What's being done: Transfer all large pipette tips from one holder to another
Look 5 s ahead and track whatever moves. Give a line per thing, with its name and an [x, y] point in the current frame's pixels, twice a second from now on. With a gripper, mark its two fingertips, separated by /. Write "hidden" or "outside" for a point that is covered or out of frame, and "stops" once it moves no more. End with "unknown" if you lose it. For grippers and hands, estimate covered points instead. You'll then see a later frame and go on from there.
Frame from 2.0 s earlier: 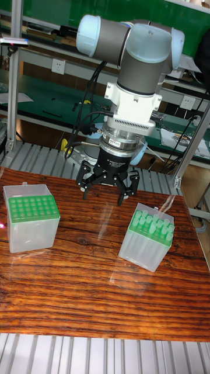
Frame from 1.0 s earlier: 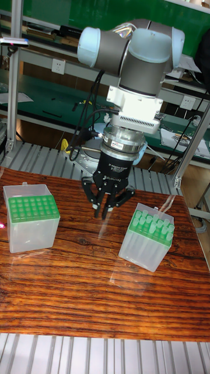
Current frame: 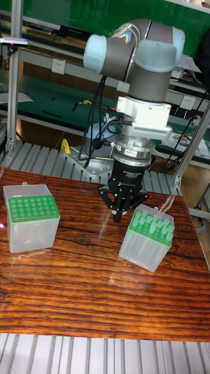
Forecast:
black two-finger gripper: [116, 222]/[118, 222] [113, 219]/[116, 220] [110, 217]/[113, 218] [104, 217]/[107, 218] [103, 217]/[106, 217] [106, 216]/[109, 216] [117, 214]/[120, 214] [151, 220]/[154, 220] [162, 222]/[169, 222] [165, 225]/[176, 224] [168, 231]/[178, 230]

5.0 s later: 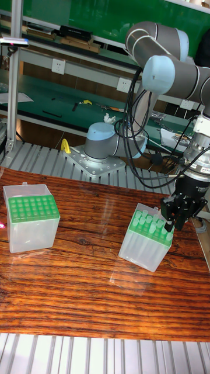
black two-finger gripper: [168, 231]/[178, 230] [168, 233]/[179, 232] [168, 236]/[179, 234] [169, 236]/[180, 235] [169, 236]/[179, 235] [167, 238]/[177, 237] [167, 241]/[177, 240] [167, 241]/[177, 240] [166, 242]/[176, 241] [167, 241]/[175, 240] [167, 240]/[174, 240]

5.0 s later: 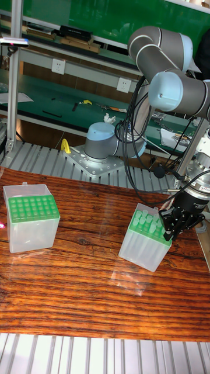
large translucent pipette tip: [162, 250] [163, 248] [163, 247] [164, 245] [165, 243] [165, 243] [165, 243] [165, 242] [166, 239] [170, 231] [173, 224]
black two-finger gripper: [167, 240]/[174, 240] [167, 238]/[174, 237] [168, 236]/[175, 235] [169, 233]/[176, 233] [171, 231]/[178, 231] [171, 231]/[178, 231] [171, 231]/[178, 231] [170, 231]/[177, 230] [172, 227]/[179, 226] [176, 219]/[183, 219] [180, 212]/[187, 212]

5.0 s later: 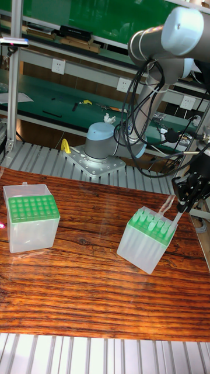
large translucent pipette tip: [173, 224] [174, 222] [174, 220] [174, 216] [173, 213] [158, 205] [144, 202] [129, 198] [111, 194] [95, 190] [89, 188]
black two-finger gripper: [180, 212]/[187, 212] [180, 209]/[187, 209] [180, 206]/[188, 206] [180, 203]/[187, 203] [179, 199]/[187, 199] [163, 190]/[171, 190] [148, 186]/[156, 186] [133, 182]/[140, 182] [113, 177]/[121, 177] [97, 173]/[105, 173] [90, 171]/[98, 172]

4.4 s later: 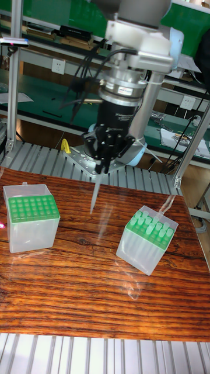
large translucent pipette tip: [96, 191] [90, 189] [84, 187] [70, 184] [51, 179] [32, 174] [20, 173] [13, 173] [14, 175] [14, 176] [14, 178]
black two-finger gripper: [98, 174]/[106, 174] [92, 172]/[99, 172] [85, 170]/[93, 171] [70, 166]/[78, 167] [50, 161]/[58, 162] [30, 156]/[38, 157] [17, 155]/[26, 155] [9, 155]/[19, 156] [10, 157]/[19, 157] [11, 158]/[19, 159] [11, 160]/[20, 160]

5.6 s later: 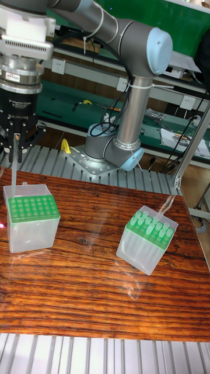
large translucent pipette tip: [14, 180] [13, 182] [13, 188] [13, 199] [13, 210] [13, 216] stops
black two-finger gripper: [11, 162]/[20, 163] [10, 165]/[19, 166] [12, 167]/[21, 168] [18, 169]/[29, 169] [25, 170]/[37, 171] [34, 173]/[47, 174] [47, 177]/[59, 178] [60, 181]/[71, 182] [79, 184]/[89, 185] [103, 185]/[112, 186] [117, 186]/[125, 187]

